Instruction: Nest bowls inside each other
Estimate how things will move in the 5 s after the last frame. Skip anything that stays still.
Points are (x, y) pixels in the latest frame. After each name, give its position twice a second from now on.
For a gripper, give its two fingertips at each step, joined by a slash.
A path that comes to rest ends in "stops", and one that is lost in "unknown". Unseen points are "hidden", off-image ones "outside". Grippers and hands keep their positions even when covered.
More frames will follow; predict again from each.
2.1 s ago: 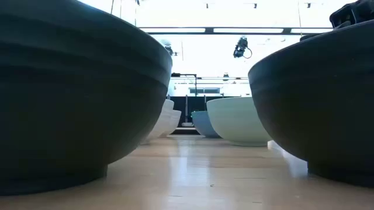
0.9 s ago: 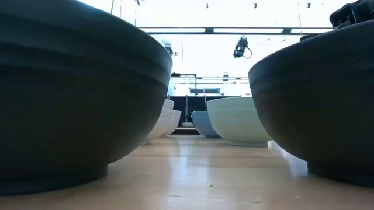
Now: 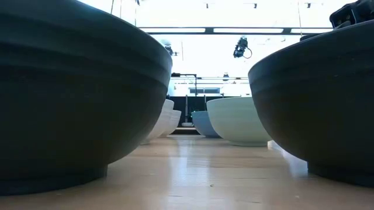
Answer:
robot's left gripper: (79, 53)/(77, 51) (80, 52)/(77, 50) (81, 49)/(78, 47) (84, 30)/(82, 29) (97, 23)/(96, 23) (98, 18)/(97, 17) (109, 15)/(108, 12) (119, 27)/(117, 24) (119, 27)/(117, 24) (119, 29)/(117, 25) (119, 31)/(117, 28)
robot's right gripper: (300, 42)/(299, 43) (300, 42)/(299, 43) (300, 42)/(299, 43) (293, 23)/(292, 24) (294, 1)/(293, 2) (261, 15)/(260, 16) (244, 30)/(244, 32) (224, 61)/(226, 63) (216, 83)/(219, 85) (218, 85)/(221, 86) (220, 98)/(223, 100)

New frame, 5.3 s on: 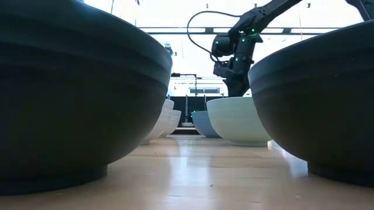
blue bowl: (216, 124) (215, 124) (214, 124) (213, 124) (212, 124) (208, 124) (209, 123) (209, 112) (211, 88) (222, 66) (239, 66)
robot's left gripper: (118, 33)/(117, 30) (118, 33)/(117, 30) (118, 34)/(117, 30) (118, 35)/(117, 31) (118, 36)/(116, 32) (118, 36)/(116, 32) (118, 36)/(116, 32) (118, 38)/(116, 34) (118, 38)/(116, 35) (117, 41)/(116, 38) (117, 43)/(115, 40)
robot's right gripper: (231, 103)/(234, 104) (233, 114)/(236, 115) (232, 109)/(235, 109) (232, 110)/(236, 111) (232, 117)/(236, 118) (227, 116)/(231, 118) (227, 116)/(227, 116) (224, 109)/(225, 109) (220, 82)/(221, 82) (234, 56)/(234, 56) (254, 56)/(254, 56)

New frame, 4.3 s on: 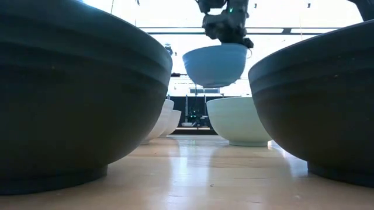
blue bowl: (215, 65) (232, 66) (250, 66) (253, 82) (252, 102) (253, 108) (253, 113) stops
robot's right gripper: (228, 65)/(228, 65) (244, 49)/(244, 49) (255, 67)/(255, 67) (263, 95)/(263, 95) (258, 99)/(258, 99) (260, 103)/(260, 103) (259, 102)/(261, 103) (255, 83)/(258, 86) (215, 60)/(219, 63) (186, 79)/(190, 82) (176, 97)/(181, 99)

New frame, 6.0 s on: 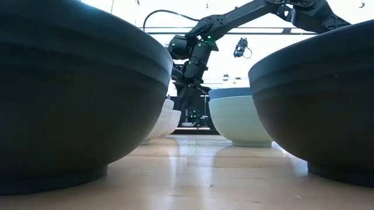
blue bowl: (253, 113) (253, 113) (253, 113) (253, 113) (253, 113) (253, 113) (253, 113) (253, 113) (252, 113) (248, 110) (244, 108)
pale green bowl: (252, 121) (252, 121) (252, 121) (252, 121) (252, 121) (252, 121) (252, 121) (252, 121) (251, 121) (247, 121) (244, 121)
white ribbed bowl: (157, 123) (157, 123) (157, 123) (162, 123) (169, 105) (180, 78) (208, 40) (230, 41) (249, 65) (247, 81) (244, 96)
robot's right gripper: (178, 107)/(183, 109) (177, 112)/(182, 114) (176, 112)/(180, 114) (180, 113)/(181, 114) (185, 110)/(185, 110) (199, 71)/(199, 71) (229, 39)/(229, 39) (246, 43)/(246, 43) (258, 66)/(258, 66) (259, 94)/(259, 94) (255, 97)/(257, 97)

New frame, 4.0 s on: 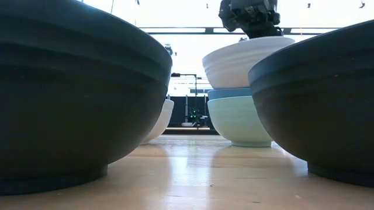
blue bowl: (252, 113) (248, 110) (244, 108) stops
pale green bowl: (251, 121) (247, 121) (244, 121) stops
white ribbed bowl: (249, 65) (247, 81) (244, 96) stops
white ribbed bowl: (133, 121) (133, 121) (133, 121) (133, 121) (133, 121) (133, 121) (133, 121) (133, 121) (133, 121) (140, 104) (159, 63)
robot's left gripper: (115, 48)/(114, 45) (115, 47)/(114, 45) (115, 47)/(114, 45) (115, 48)/(114, 45) (115, 71)/(114, 67) (101, 85)/(100, 82) (118, 101)/(118, 99) (121, 110)/(123, 106) (124, 120)/(126, 117) (130, 117)/(130, 117) (146, 93)/(147, 93)
robot's right gripper: (258, 66)/(258, 66) (259, 94)/(259, 94) (255, 97)/(257, 97) (254, 84)/(257, 86) (252, 61)/(256, 64) (259, 59)/(262, 61) (262, 50)/(264, 52) (276, 71)/(278, 72) (269, 64)/(271, 66) (269, 65)/(270, 67) (269, 70)/(271, 71)

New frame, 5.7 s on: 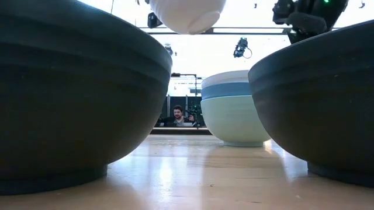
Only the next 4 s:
blue bowl: (244, 108) (244, 108) (236, 108) (207, 108) (185, 107) (184, 107) (183, 107) (184, 107) (186, 109)
pale green bowl: (244, 121) (244, 121) (236, 121) (207, 120) (185, 119) (184, 118) (183, 118) (184, 118) (186, 120)
white ribbed bowl: (244, 96) (244, 96) (236, 96) (207, 96) (185, 96) (184, 95) (183, 94) (184, 95) (187, 96)
white ribbed bowl: (186, 6) (183, 22) (181, 32) (179, 32) (177, 33) (179, 53) (182, 73) (184, 84) (186, 91)
robot's left gripper: (184, 24)/(184, 24) (184, 39)/(184, 39) (178, 51)/(178, 50) (177, 51)/(177, 50) (175, 50)/(175, 49) (175, 78)/(176, 77) (175, 95)/(176, 95) (176, 92)/(178, 90) (184, 74)/(187, 69)
robot's right gripper: (286, 74)/(288, 74) (299, 111)/(299, 111) (281, 114)/(281, 114) (244, 119)/(244, 119) (233, 98)/(233, 98) (243, 81)/(243, 81) (246, 84)/(246, 84) stops

